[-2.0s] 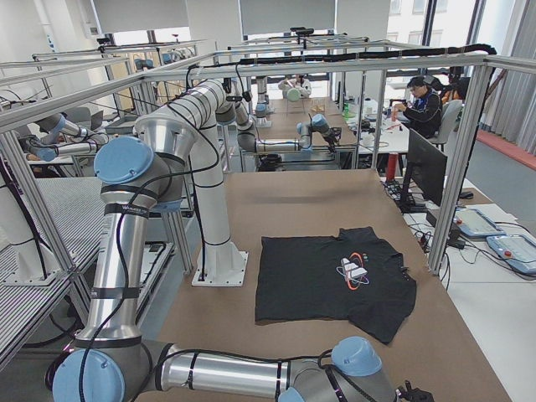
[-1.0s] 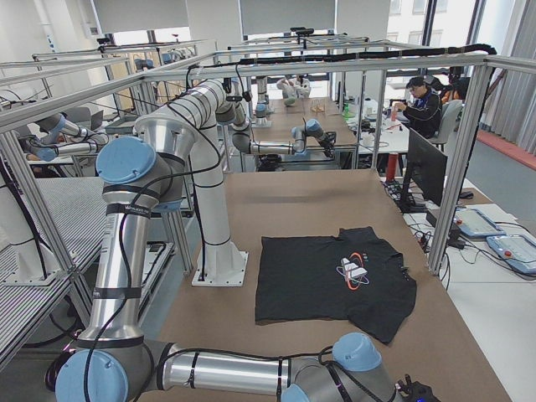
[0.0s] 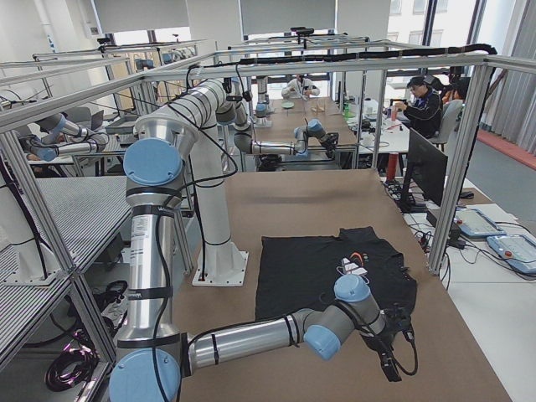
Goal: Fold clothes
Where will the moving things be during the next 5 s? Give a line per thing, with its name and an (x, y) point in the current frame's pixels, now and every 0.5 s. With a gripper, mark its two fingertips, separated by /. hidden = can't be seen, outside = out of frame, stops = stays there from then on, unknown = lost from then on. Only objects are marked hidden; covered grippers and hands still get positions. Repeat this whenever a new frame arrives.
left gripper: (398, 381)/(394, 378) (392, 362)/(388, 358) (388, 349)/(385, 344) (390, 347)/(388, 342) (389, 345)/(387, 341) (387, 343)/(385, 340) (382, 332)/(381, 330) (377, 312)/(376, 310) (371, 293)/(370, 291) (369, 284)/(368, 283) (364, 289)/(362, 287)

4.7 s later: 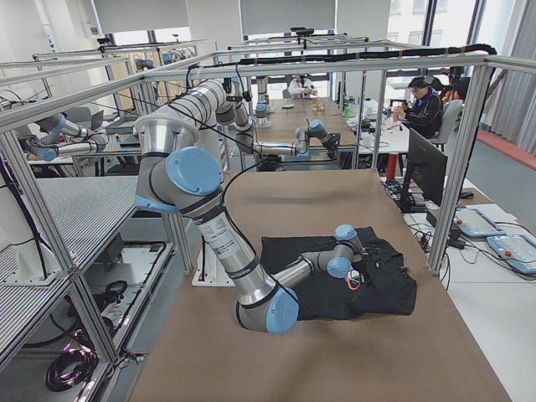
left gripper: (369, 284)/(368, 282) (362, 292)/(360, 289) (354, 299)/(352, 296) (347, 305)/(345, 302) (344, 303)/(342, 299) (344, 301)/(342, 297) (354, 302)/(352, 298) (354, 304)/(353, 301) (354, 306)/(353, 304) (352, 308)/(351, 306) (350, 310)/(349, 308)

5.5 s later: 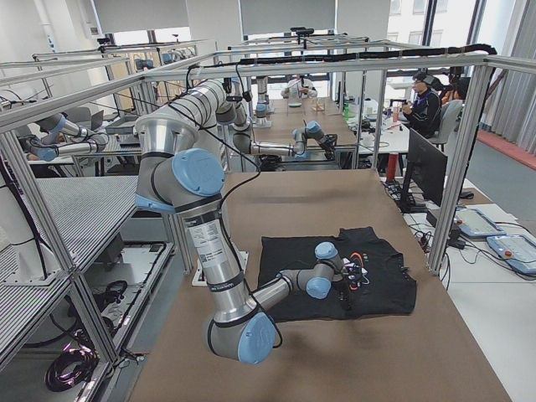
left gripper: (348, 310)/(347, 307) (341, 305)/(339, 301) (333, 300)/(331, 296) (329, 296)/(327, 292) stops
right gripper: (331, 161)/(329, 159) (335, 167)/(334, 166) (340, 174)/(338, 172) (348, 189)/(346, 187) (358, 208)/(356, 206) (362, 215)/(360, 212) (366, 221)/(364, 218) (370, 227)/(368, 224) (370, 229)/(369, 227) (365, 225)/(364, 224) (358, 221)/(358, 220)

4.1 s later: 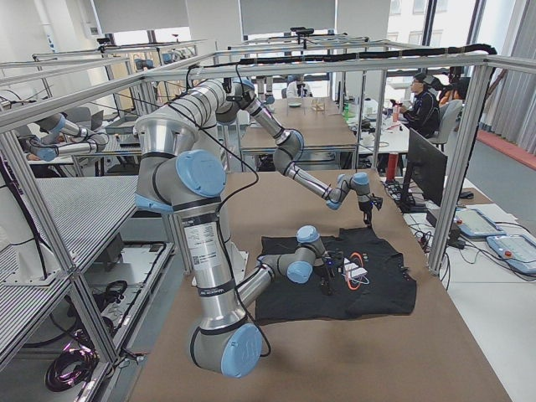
left gripper: (329, 295)/(327, 291) (329, 295)/(327, 291) (329, 295)/(327, 291) (329, 295)/(327, 291) (329, 295)/(327, 291) (329, 296)/(327, 292) (329, 297)/(327, 293) (330, 299)/(327, 295) (312, 302)/(310, 297) (291, 305)/(289, 301) (274, 310)/(272, 306)
right gripper: (370, 229)/(369, 227) (364, 225)/(363, 223) (358, 221)/(357, 219) (352, 216)/(351, 216) (355, 225)/(354, 224) (359, 234)/(359, 233) (363, 241)/(362, 240) (363, 242)/(361, 240) (346, 233)/(344, 231) (325, 223)/(324, 221) (314, 217)/(313, 215)

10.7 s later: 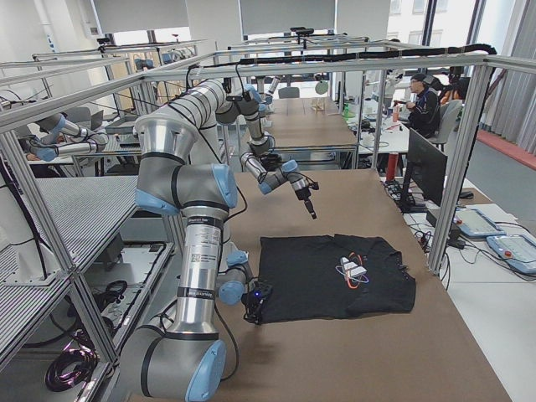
left gripper: (258, 325)/(257, 323) (255, 318)/(254, 316) (252, 311)/(252, 309) (250, 310)/(249, 308) (248, 309)/(247, 307) (249, 308)/(248, 307) (251, 307)/(250, 306) (252, 307)/(251, 305) (252, 307)/(251, 305) (252, 306)/(252, 304) (254, 300)/(253, 298)
right gripper: (316, 219)/(314, 217) (312, 218)/(311, 216) (309, 217)/(307, 215) (294, 221)/(293, 219) (277, 227)/(277, 224) (272, 231)/(271, 228) (267, 235)/(266, 232) (262, 240)/(261, 236) (260, 240)/(259, 237) (259, 238)/(258, 236) (259, 229)/(258, 228)

